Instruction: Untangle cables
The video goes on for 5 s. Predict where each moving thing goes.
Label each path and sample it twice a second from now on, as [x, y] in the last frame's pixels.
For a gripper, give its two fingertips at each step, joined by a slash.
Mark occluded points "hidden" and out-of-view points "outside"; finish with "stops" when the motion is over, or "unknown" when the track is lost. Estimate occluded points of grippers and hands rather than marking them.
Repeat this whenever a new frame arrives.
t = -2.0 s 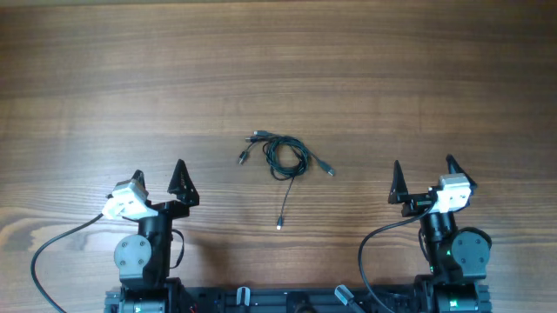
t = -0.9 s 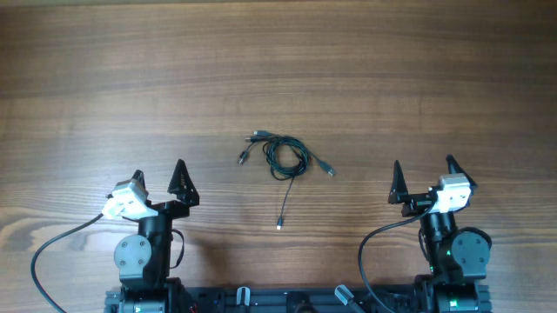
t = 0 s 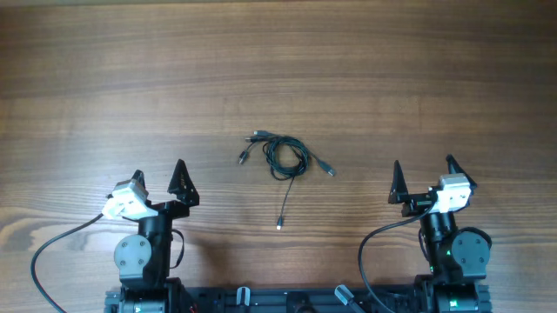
robot's left gripper: [141, 170]/[180, 160] [141, 170]/[180, 160] [141, 170]/[180, 160] [143, 176]/[181, 164] [141, 157]/[183, 142] [183, 121]/[232, 114] [209, 135]/[254, 121] [241, 163]/[280, 145] [263, 178]/[297, 154] [260, 183]/[291, 158] [258, 185]/[281, 162]

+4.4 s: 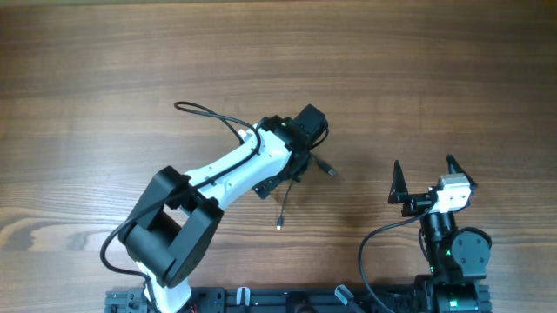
tangled black cable bundle: [285, 158] [283, 160] [281, 163] [291, 149] [316, 124] [330, 126] [344, 128] [339, 113] [343, 109] [346, 109] [357, 116]
robot's left gripper: [259, 185]/[290, 159] [257, 187]/[284, 162] [265, 173]/[266, 172] [262, 155]/[262, 155] [299, 117]/[299, 117] [325, 132]/[325, 132] [322, 115]/[323, 115] [317, 105]/[317, 105] [328, 112]/[328, 112] [329, 109]/[329, 109] [343, 121]/[344, 121]
robot's right gripper: [397, 162]/[446, 156] [397, 162]/[446, 156] [397, 162]/[446, 156] [397, 162]/[446, 156] [398, 161]/[447, 156] [403, 156]/[435, 159] [381, 172]/[417, 151] [360, 187]/[388, 138] [366, 177]/[380, 135] [357, 167]/[367, 128] [355, 159]/[364, 126]

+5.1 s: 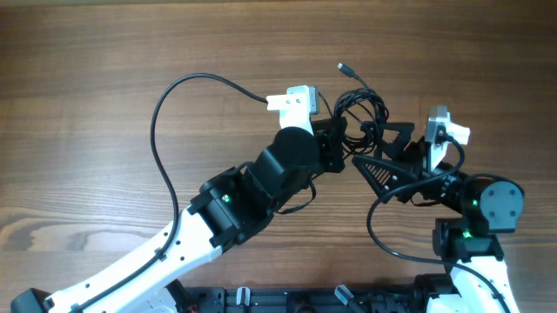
tangled black cable bundle: [359, 118] [351, 111] [339, 103] [327, 95] [346, 117] [351, 122] [354, 126] [358, 130] [361, 132] [363, 131] [371, 132]
robot's left gripper: [344, 121]/[344, 121] [329, 109]/[329, 109] [303, 84]/[304, 84] [307, 97]/[307, 97] [328, 117]/[328, 117] [334, 124]/[335, 124] [345, 128]/[345, 128] [362, 133]/[362, 133] [364, 130]/[365, 130] [367, 131]/[367, 131] [381, 137]/[381, 138]
robot's right gripper: [355, 157]/[363, 126] [352, 176]/[352, 175] [352, 214]/[348, 170] [366, 191]/[367, 147] [369, 185]/[369, 144] [369, 174]/[368, 139] [370, 173]/[369, 139] [370, 174]/[369, 139] [368, 171]/[367, 138] [369, 174]/[367, 140] [370, 166]/[367, 137]

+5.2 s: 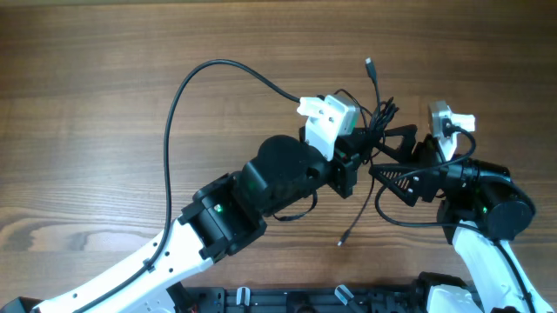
tangled black cable bundle: [374, 132] [366, 119] [307, 88] [309, 87] [318, 86] [346, 99] [351, 100] [353, 106] [353, 104] [350, 104] [333, 84]
robot's left gripper: [378, 134]/[378, 134] [353, 112]/[353, 113] [298, 86]/[299, 86] [297, 83]/[297, 83] [306, 80]/[306, 80] [335, 92]/[335, 92] [341, 97]/[341, 97] [354, 105]/[354, 105] [355, 103]/[355, 103] [355, 103]/[355, 103] [332, 81]/[333, 81]
robot's right gripper: [370, 169]/[368, 138] [371, 167]/[368, 139] [384, 120]/[375, 109] [393, 63]/[408, 59] [359, 116]/[397, 95] [343, 132]/[369, 111] [341, 134]/[365, 113] [339, 125]/[362, 105] [340, 122]/[364, 104] [337, 130]/[353, 107] [339, 138]/[343, 123]

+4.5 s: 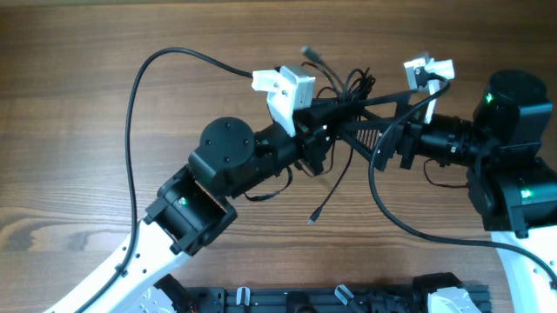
tangled black cable bundle: [350, 104] [333, 84] [316, 63] [295, 48] [312, 56] [328, 70] [337, 79] [340, 85] stops
robot's left gripper: [355, 103]/[355, 103] [332, 81]/[333, 81] [319, 63]/[319, 63] [280, 35]/[281, 35] [306, 49]/[307, 49] [314, 60]/[315, 60] [324, 70]/[325, 70] [341, 76]/[341, 76] [349, 85]/[349, 85] [350, 87]/[351, 87] [330, 69]/[330, 70]
robot's right gripper: [337, 130]/[353, 107] [339, 138]/[343, 123] [340, 142]/[340, 141] [336, 137]/[355, 118] [369, 105]/[408, 113] [337, 119]/[358, 95] [337, 124]/[351, 98] [337, 129]/[349, 101] [335, 123]/[346, 94] [336, 129]/[342, 94] [336, 117]/[339, 100]

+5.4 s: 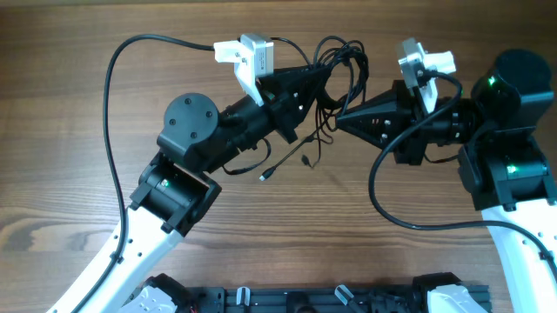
tangled black cable bundle: [338, 86] [312, 50] [296, 48] [345, 106] [351, 120] [353, 126] [355, 145] [373, 121] [365, 116] [348, 124] [346, 127]
robot's left gripper: [326, 68]/[326, 69] [286, 25]/[286, 25] [276, 29]/[276, 29] [333, 90]/[333, 90] [341, 105]/[341, 105] [344, 112]/[344, 112] [348, 127]/[348, 128] [306, 89]/[343, 111] [337, 117]/[361, 171] [344, 117]/[364, 173] [353, 141]/[358, 153]
robot's right gripper: [337, 122]/[337, 122] [338, 137]/[337, 129] [345, 113]/[376, 112] [368, 135]/[412, 105] [389, 120]/[439, 109] [366, 147]/[406, 113] [370, 137]/[370, 136] [393, 120]/[394, 120] [381, 115]/[381, 116] [358, 126]/[359, 126] [357, 125]/[357, 126]

